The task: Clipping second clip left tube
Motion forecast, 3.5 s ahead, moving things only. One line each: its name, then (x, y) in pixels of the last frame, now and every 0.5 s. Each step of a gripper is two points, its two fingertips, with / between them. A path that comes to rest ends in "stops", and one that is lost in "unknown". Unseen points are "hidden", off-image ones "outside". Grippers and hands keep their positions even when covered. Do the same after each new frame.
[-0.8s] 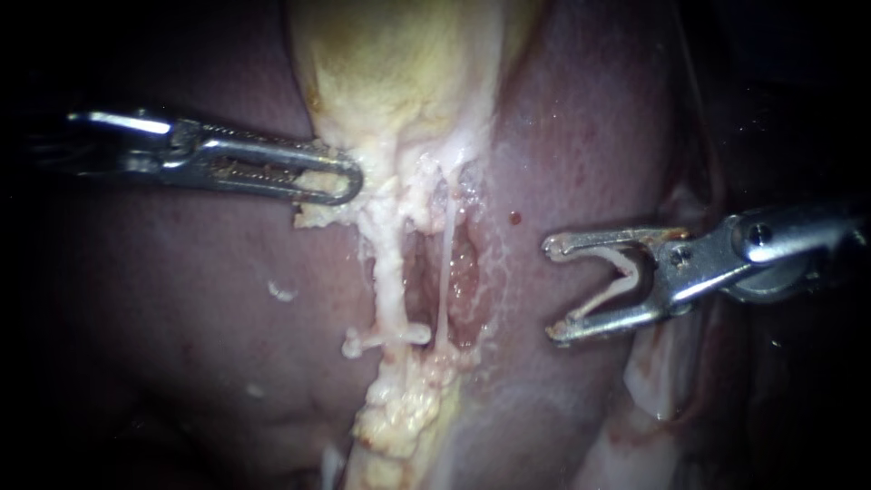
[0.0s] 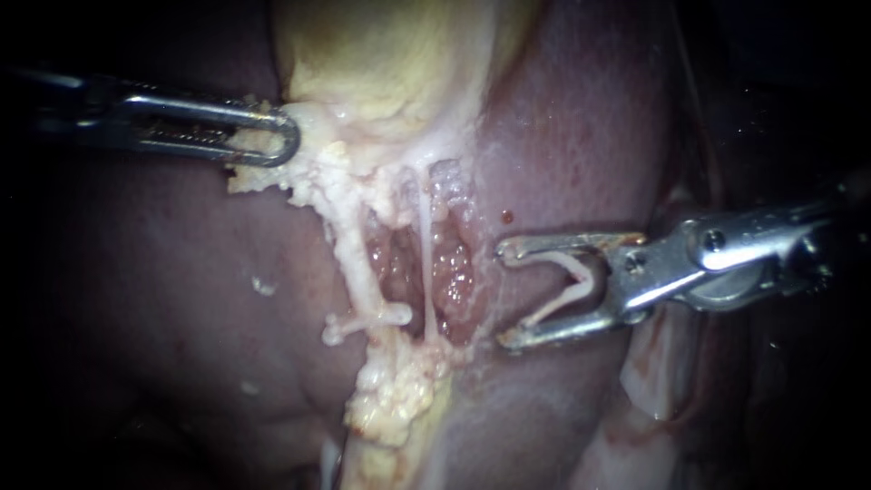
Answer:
white surgical clip: (550, 291) (496, 301) (449, 310) (427, 315) (393, 333) (366, 355) stops
closed white surgical clip: (367, 323) (368, 323) (369, 323) (370, 326) (367, 334) (365, 347) (369, 356) (372, 359)
right gripper: (498, 250)/(501, 342) (449, 268)/(450, 348) (406, 282)/(407, 354) (382, 287)/(391, 360) (344, 304)/(357, 377) (314, 325)/(331, 403) (314, 344)/(323, 391) (314, 356)/(321, 380)

